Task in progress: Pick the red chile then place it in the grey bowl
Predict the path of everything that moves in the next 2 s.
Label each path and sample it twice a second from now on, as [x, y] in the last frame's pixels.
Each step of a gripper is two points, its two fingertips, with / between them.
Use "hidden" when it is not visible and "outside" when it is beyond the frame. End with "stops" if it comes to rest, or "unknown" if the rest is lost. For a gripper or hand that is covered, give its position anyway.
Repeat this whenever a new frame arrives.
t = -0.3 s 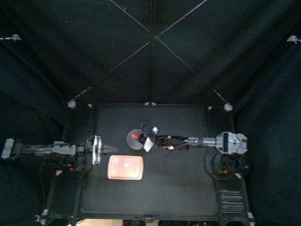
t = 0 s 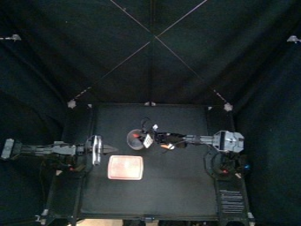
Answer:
robot's right gripper: [135, 141]/[140, 134] [141, 151]/[143, 141] [163, 164]/[162, 152] [182, 163]/[180, 151] [184, 161]/[182, 150]

